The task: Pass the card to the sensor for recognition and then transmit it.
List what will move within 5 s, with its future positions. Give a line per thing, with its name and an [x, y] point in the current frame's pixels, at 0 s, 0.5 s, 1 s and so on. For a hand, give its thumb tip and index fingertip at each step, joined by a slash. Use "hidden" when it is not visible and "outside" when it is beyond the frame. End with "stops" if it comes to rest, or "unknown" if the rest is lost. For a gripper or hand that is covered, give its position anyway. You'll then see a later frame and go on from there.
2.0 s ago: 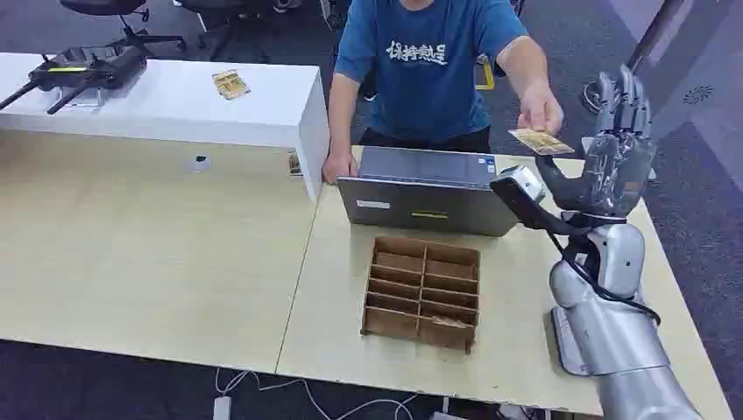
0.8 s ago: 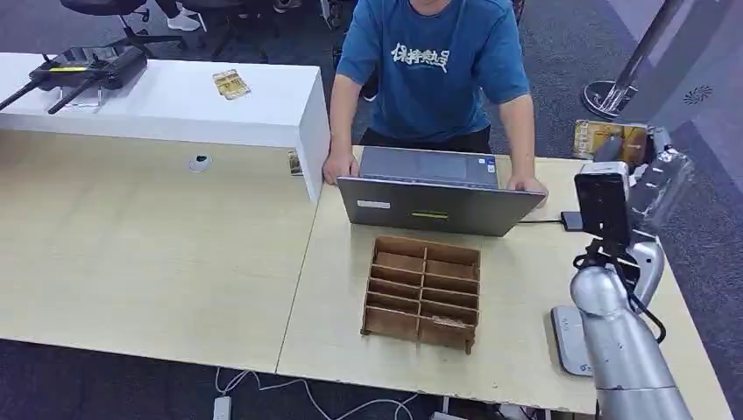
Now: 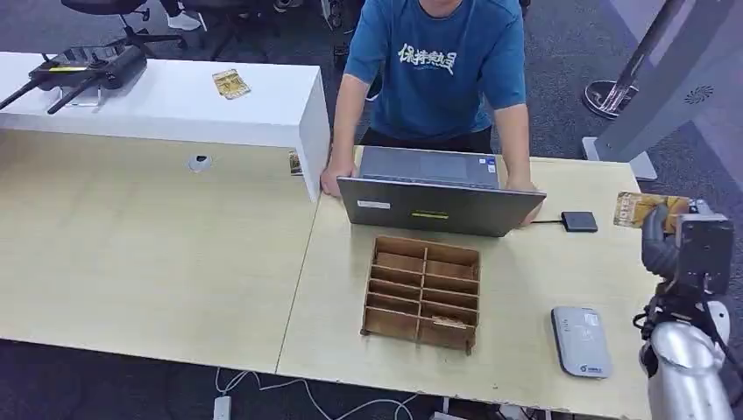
yellow printed card: [651, 211] [641, 277] [643, 304] [636, 328] [626, 337] [617, 335] [602, 331] [594, 328] [592, 324] [613, 267] [641, 198]
robot hand: [662, 208]/[674, 209] [647, 275]/[663, 277] [644, 301]/[662, 303] [636, 325]/[654, 327] [626, 334]/[643, 335] [618, 332]/[634, 333] [602, 327]/[620, 328] [592, 325]/[610, 321] [591, 321]/[611, 309] [615, 267]/[635, 258] [646, 202]/[666, 190]
human hand on the right: [506, 194]/[518, 224] [505, 194]/[518, 225] [505, 194]/[518, 225] [505, 194]/[518, 225] [505, 194]/[518, 225] [505, 194]/[518, 225] [505, 194]/[518, 225] [504, 194]/[516, 226] [504, 194]/[515, 226] [505, 194]/[518, 226] [554, 178]/[555, 189]

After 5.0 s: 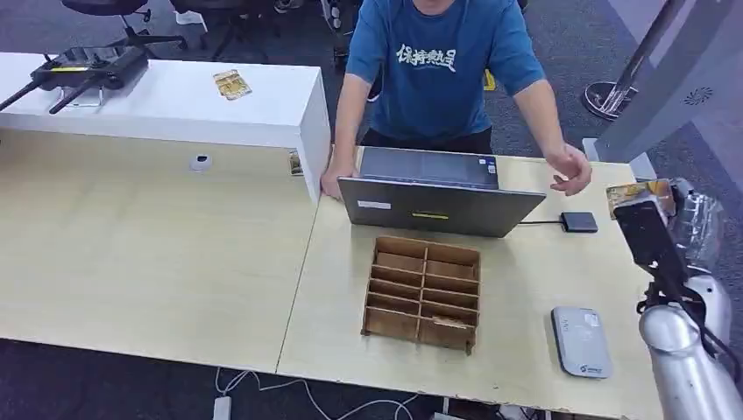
yellow printed card: [641, 198] [633, 138] [561, 99] [446, 74] [345, 68] [297, 80] stops
robot hand: [646, 202]/[666, 190] [634, 137]/[655, 127] [616, 121]/[649, 93] [593, 138]/[648, 77] [593, 183]/[661, 111] [611, 267]/[678, 212] [598, 329]/[665, 280] [570, 355]/[635, 306] [534, 364]/[590, 311] [481, 377]/[522, 317] [443, 382]/[470, 319]
human hand on the right: [554, 178]/[555, 189] [593, 137]/[611, 124] [548, 107]/[565, 88] [449, 84]/[451, 71] [364, 75]/[356, 63] [369, 106]/[365, 101] [432, 146]/[438, 153] [435, 118]/[440, 121] [444, 40]/[450, 35] [446, 9]/[453, 0] [446, 12]/[454, 0]

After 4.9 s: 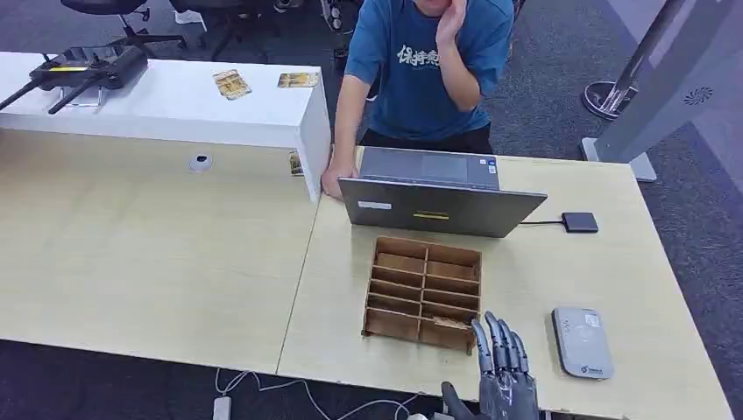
robot hand: [446, 384]/[475, 321] [431, 372]/[449, 310] [423, 355]/[437, 295] [425, 352]/[437, 289] [436, 349]/[445, 288] [451, 344]/[461, 284] [447, 344]/[463, 283] [442, 346]/[460, 287] [443, 345]/[459, 285] [441, 347]/[460, 289] [440, 352]/[460, 291]

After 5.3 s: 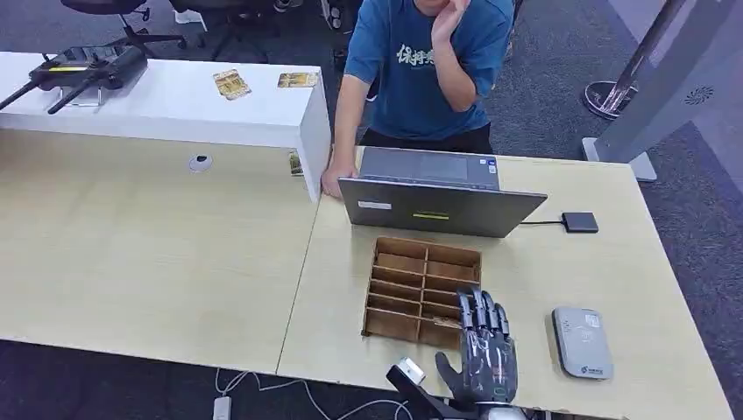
robot hand: [440, 355]/[461, 292] [437, 356]/[457, 295] [435, 356]/[455, 295] [435, 353]/[455, 292] [435, 349]/[455, 289] [435, 348]/[455, 287] [435, 346]/[455, 287] [437, 344]/[455, 287] [434, 350]/[454, 293] [438, 340]/[453, 305] [443, 330]/[452, 318]

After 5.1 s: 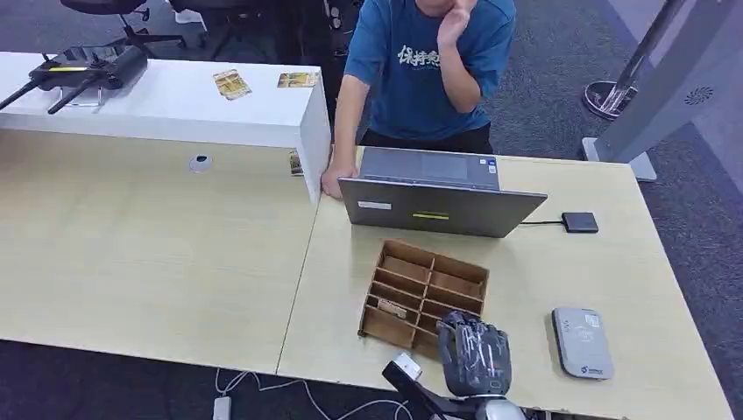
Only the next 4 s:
yellow printed card: hidden hidden hidden [608, 320] [607, 292] [573, 195] [556, 156] [544, 136] [535, 119]
robot hand: [443, 328]/[452, 320] [505, 323]/[513, 313] [566, 318]/[575, 306] [623, 323]/[633, 309] [617, 291]/[628, 280] [581, 191]/[592, 181] [560, 152]/[570, 143] [542, 131]/[553, 122] [528, 115]/[539, 106]
human hand on the right: [448, 15]/[456, 5] [453, 16]/[458, 6] [457, 16]/[460, 7] [474, 36]/[481, 28] [495, 72]/[500, 74] [509, 97]/[515, 115] [513, 106]/[521, 122] [514, 111]/[525, 121] [515, 115]/[528, 121]

